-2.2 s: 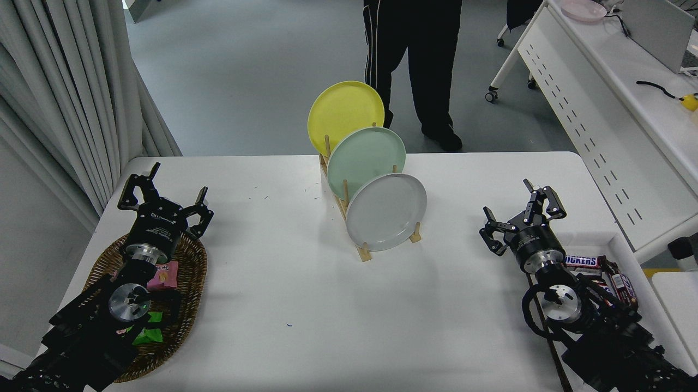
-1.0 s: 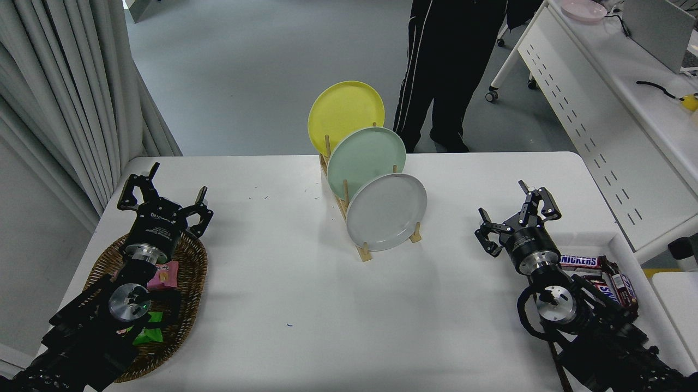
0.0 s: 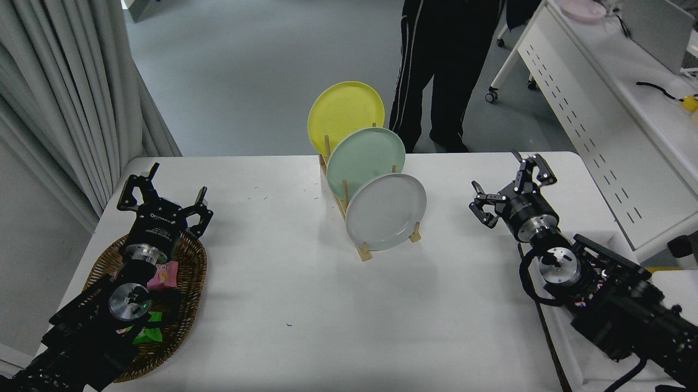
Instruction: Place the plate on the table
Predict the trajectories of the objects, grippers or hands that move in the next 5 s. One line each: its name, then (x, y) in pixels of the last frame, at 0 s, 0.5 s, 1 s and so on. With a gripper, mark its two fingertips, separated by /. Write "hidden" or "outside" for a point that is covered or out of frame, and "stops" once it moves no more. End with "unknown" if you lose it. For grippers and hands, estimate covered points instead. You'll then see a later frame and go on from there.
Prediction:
robot's right gripper: (513, 150)/(477, 179) (503, 120)/(474, 158) (459, 143)/(444, 187) (424, 156)/(416, 200) (403, 144)/(397, 188) (391, 141)/(390, 185) (389, 150)/(393, 184) (389, 160)/(391, 181) (392, 161)/(394, 179) (389, 166)/(389, 176) (388, 166)/(388, 175)

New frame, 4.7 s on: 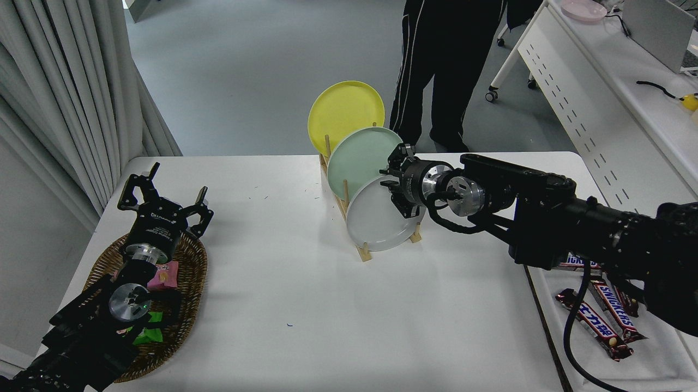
grey plate: (386, 211) (386, 211) (381, 214) (379, 202) (349, 196) (359, 235) (362, 264) (361, 293) (350, 327) (351, 334) (352, 334)
robot's right gripper: (387, 167)/(387, 176) (387, 167)/(387, 172) (384, 172)/(384, 172) (383, 155)/(383, 155) (364, 147)/(364, 147) (387, 194)/(387, 194) (397, 233)/(397, 233) (396, 272)/(396, 272) (387, 302)/(387, 302) (388, 310)/(388, 310) (392, 311)/(392, 311)

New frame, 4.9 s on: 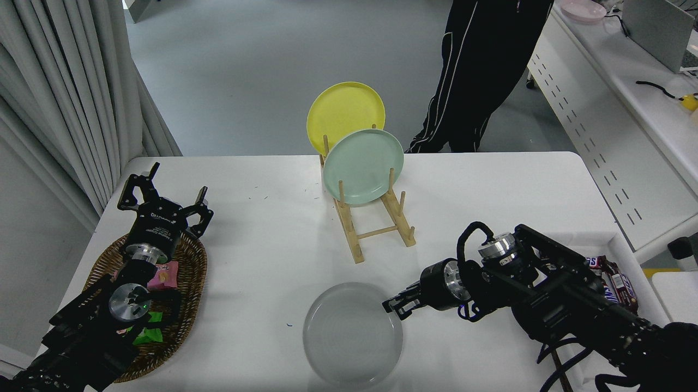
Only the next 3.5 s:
robot's right gripper: (391, 311)/(391, 311) (402, 306)/(390, 314) (412, 295)/(385, 317) (395, 270)/(374, 303) (417, 194)/(390, 229) (488, 146)/(451, 175) (527, 151)/(489, 178) (552, 159)/(515, 185)

